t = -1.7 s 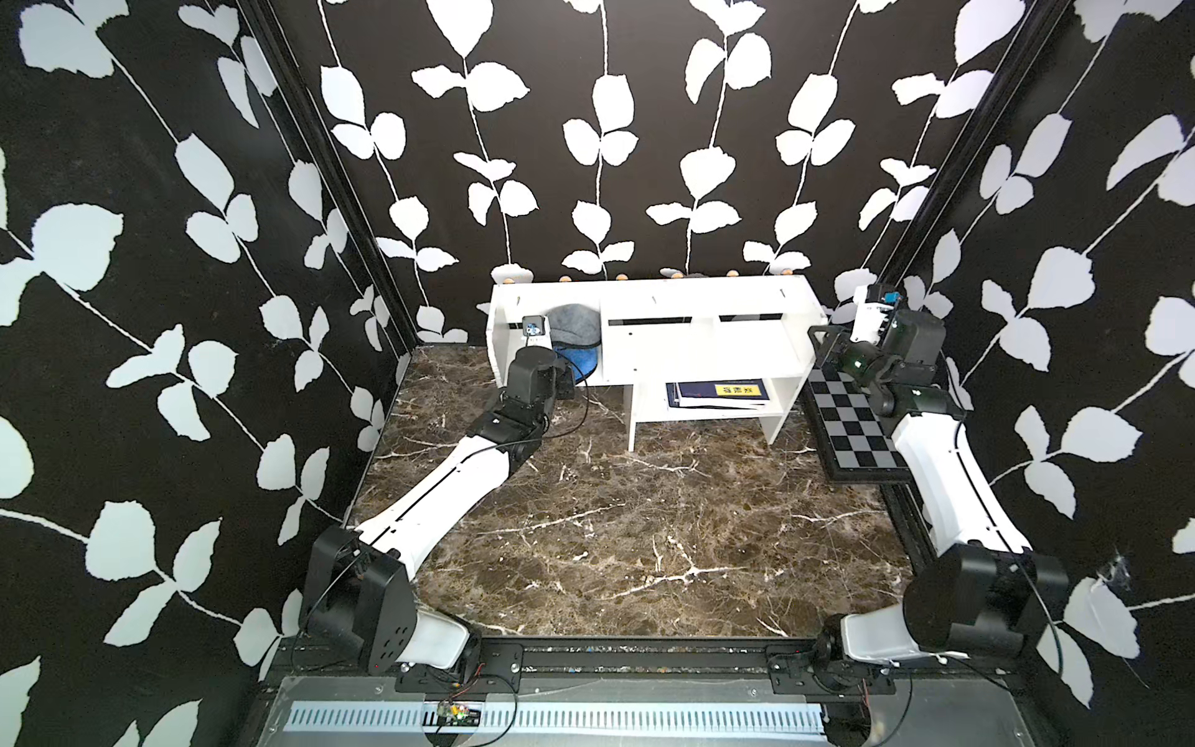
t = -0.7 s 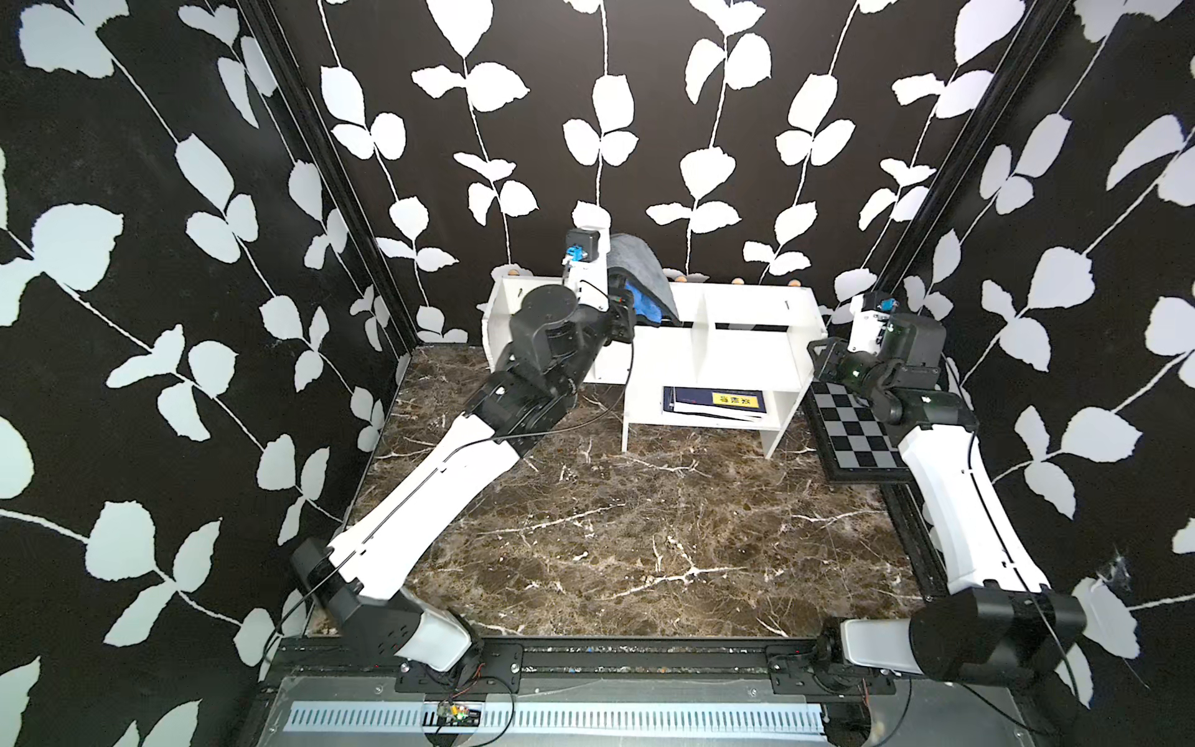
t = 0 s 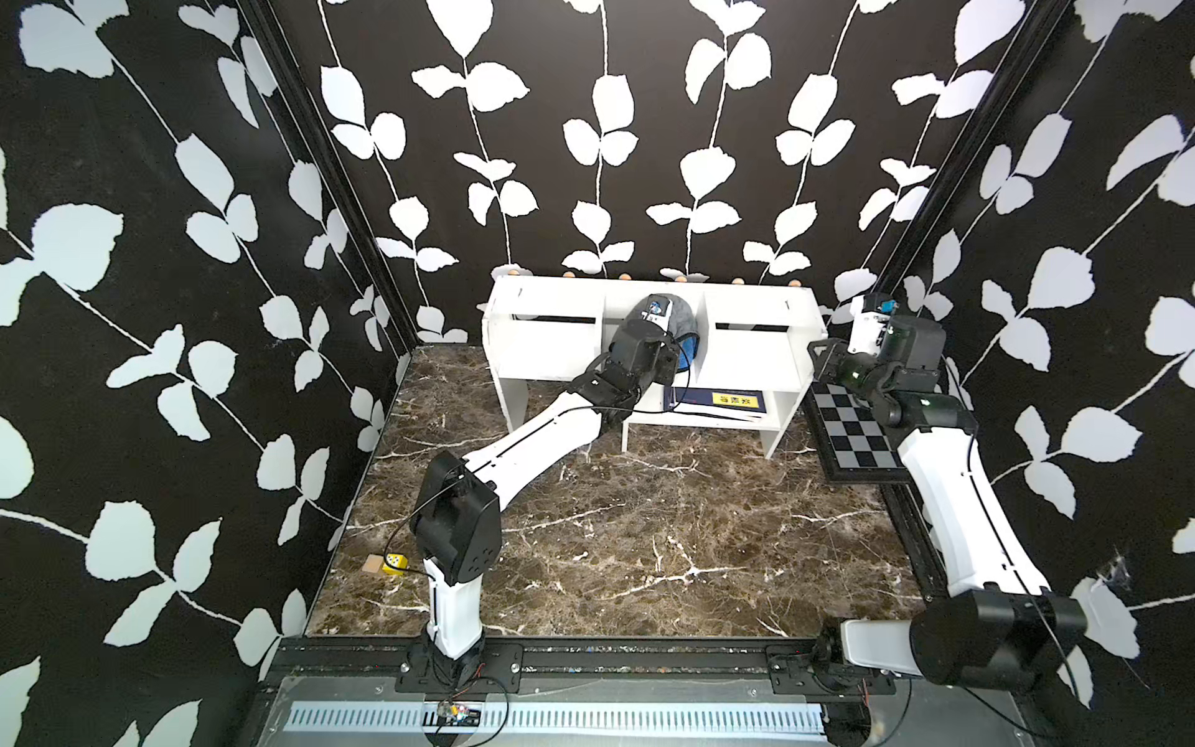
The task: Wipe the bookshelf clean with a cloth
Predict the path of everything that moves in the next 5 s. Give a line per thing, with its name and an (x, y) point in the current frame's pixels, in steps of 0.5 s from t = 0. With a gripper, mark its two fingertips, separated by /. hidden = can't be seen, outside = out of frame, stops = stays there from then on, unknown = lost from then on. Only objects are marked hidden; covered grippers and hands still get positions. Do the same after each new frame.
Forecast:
grey and blue cloth: (668, 334) (660, 324) (667, 329) (681, 327) (676, 334) (657, 326) (652, 323) (672, 337) (673, 334) (705, 341) (726, 344)
left gripper: (668, 340)/(676, 345) (654, 324)/(661, 329) (659, 334)/(667, 340) (679, 329)/(687, 335) (679, 341)/(687, 347) (662, 335)/(670, 340) (659, 332)/(667, 336) (679, 346)/(686, 352) (673, 346)/(679, 353) (688, 341)/(692, 348) (706, 331)/(707, 353)
right gripper: (810, 344)/(820, 364) (810, 344)/(820, 364) (810, 344)/(820, 364) (810, 344)/(820, 364) (810, 344)/(820, 364) (810, 344)/(820, 364) (810, 344)/(820, 365) (808, 345)/(818, 372) (797, 359)/(807, 393) (758, 357)/(773, 401) (736, 327)/(756, 370)

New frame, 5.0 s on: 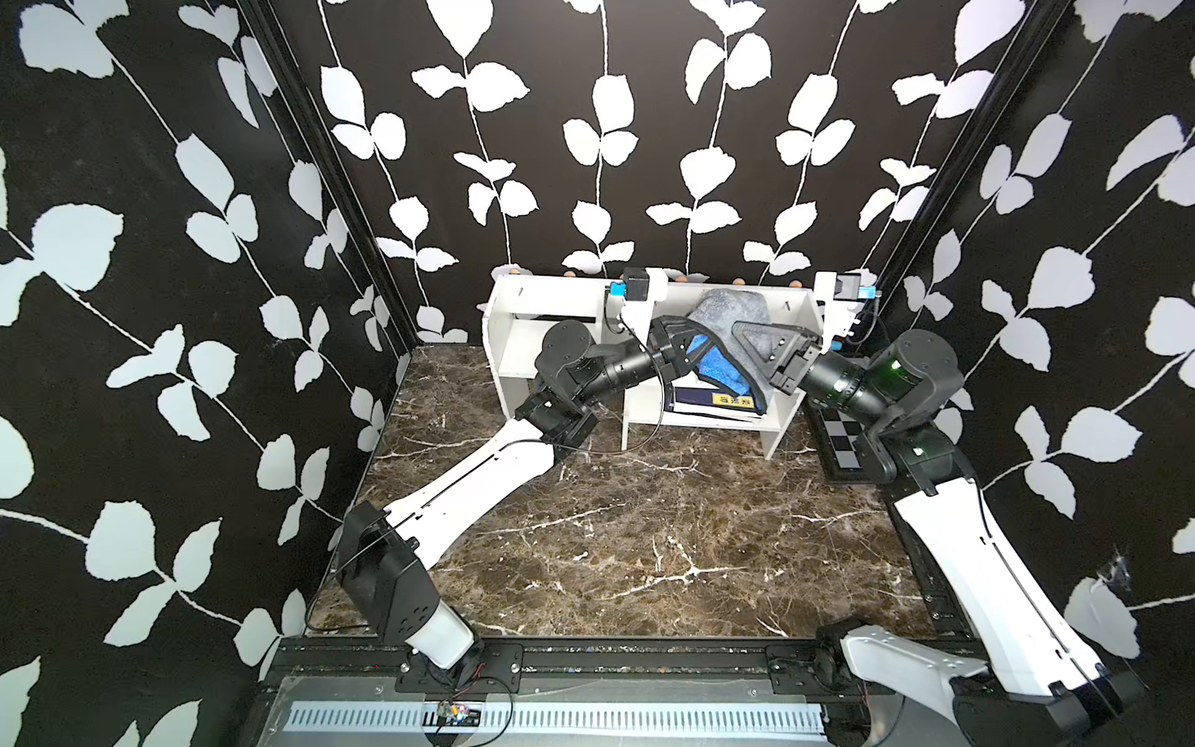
grey and blue cloth: (726, 344) (763, 335) (763, 350) (746, 366) (741, 355) (755, 340) (755, 348) (742, 338) (757, 332) (748, 344) (739, 341)
left gripper: (706, 331)/(708, 353) (572, 324)/(579, 358) (505, 333)/(518, 355) (495, 341)/(513, 346) stops
right gripper: (736, 327)/(756, 370) (769, 331)/(778, 356) (766, 347)/(771, 360) (748, 360)/(753, 370) (741, 355)/(747, 364) (752, 336)/(757, 345) (750, 344)/(756, 354) (738, 331)/(743, 341) (748, 325)/(754, 334) (740, 335)/(745, 344) (734, 331)/(739, 340)

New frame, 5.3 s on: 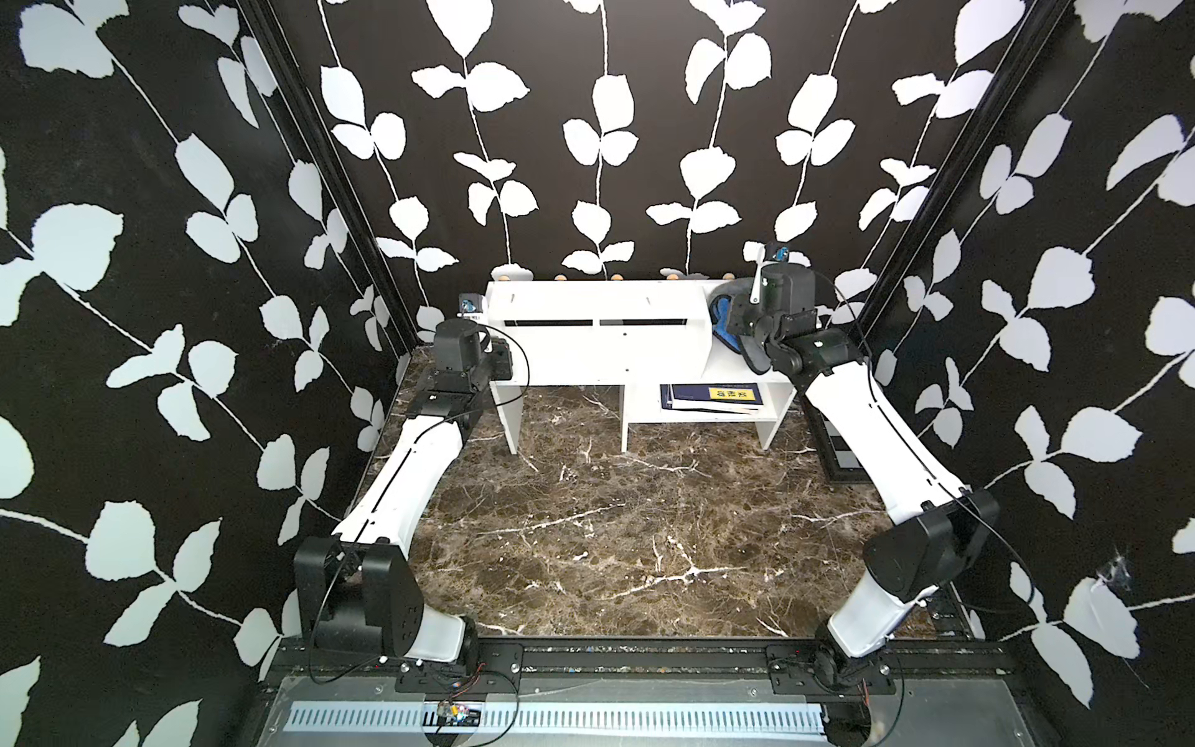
grey and blue cloth: (741, 323) (758, 360) (762, 325) (732, 342) (746, 353) (761, 333) (760, 310) (749, 304) (711, 296) (690, 306) (658, 280)
right gripper: (739, 314)/(745, 323) (751, 355)/(756, 364) (754, 317)/(760, 327) (724, 337)/(729, 346) (740, 347)/(746, 356) (756, 328)/(762, 337) (752, 311)/(757, 320) (743, 303)/(749, 312) (705, 297)/(711, 307) (683, 308)/(689, 317) (660, 290)/(665, 299)

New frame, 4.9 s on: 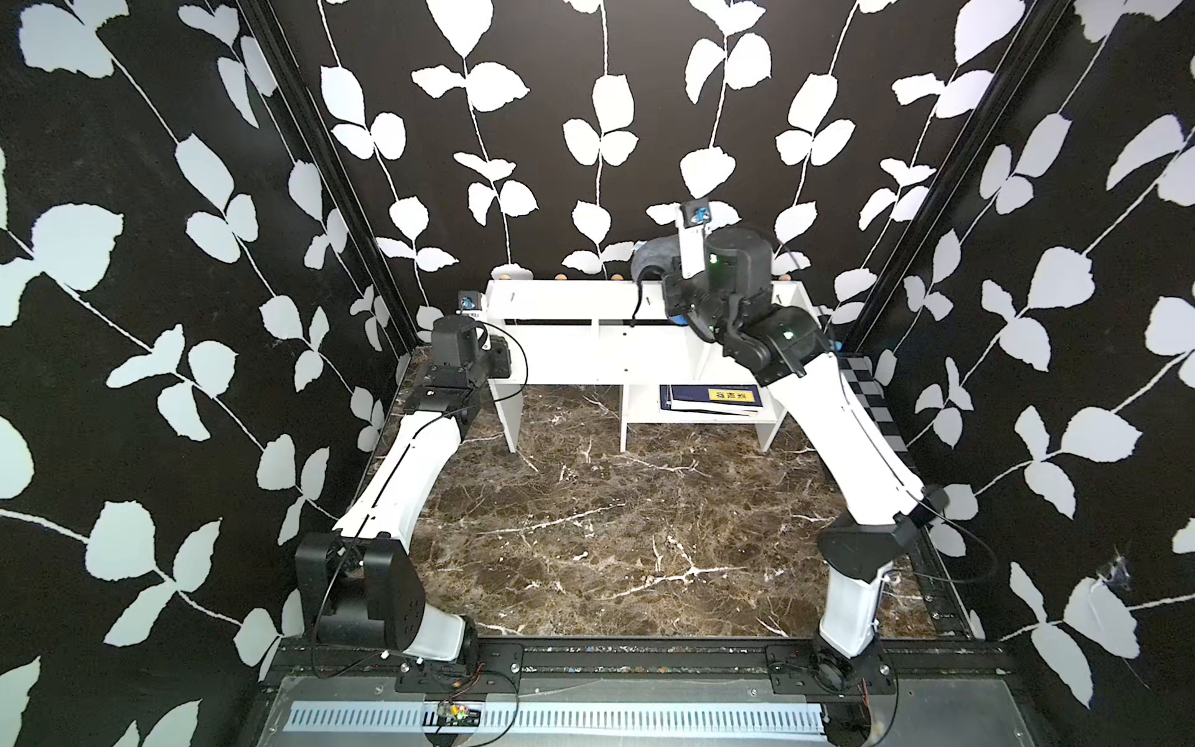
grey and blue cloth: (665, 273) (629, 308) (628, 310) (626, 311) (630, 312) (627, 322) (651, 316) (698, 308) (735, 341) (762, 402) (740, 491)
right gripper: (668, 284)/(674, 293) (625, 314)/(631, 323) (621, 311)/(626, 320) (623, 316)/(629, 325) (633, 327)/(638, 336) (633, 339)/(639, 348) (664, 322)/(670, 332) (708, 320)/(714, 330) (744, 351)/(749, 360) (769, 417)/(774, 428) (735, 472)/(739, 486)

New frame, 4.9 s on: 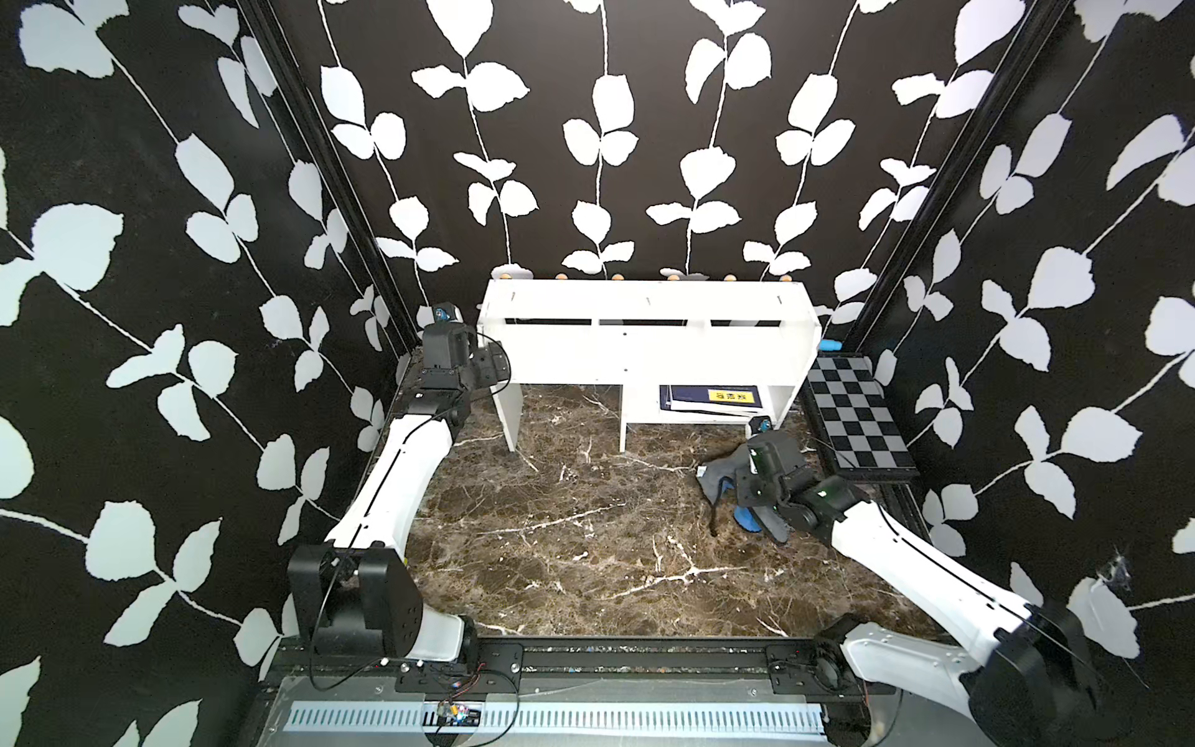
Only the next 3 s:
grey and blue cloth: (743, 491) (721, 493) stops
left gripper: (478, 347)/(502, 351) (457, 369)/(483, 373) (439, 365)/(468, 363) (343, 407)/(375, 396) (384, 428)/(426, 420) (426, 449)/(476, 444) (444, 463)/(500, 459)
right gripper: (736, 474)/(741, 486) (735, 457)/(733, 487) (805, 420)/(800, 451) (888, 390)/(865, 418) (841, 421)/(850, 437) (795, 451)/(835, 457) (775, 461)/(829, 463)

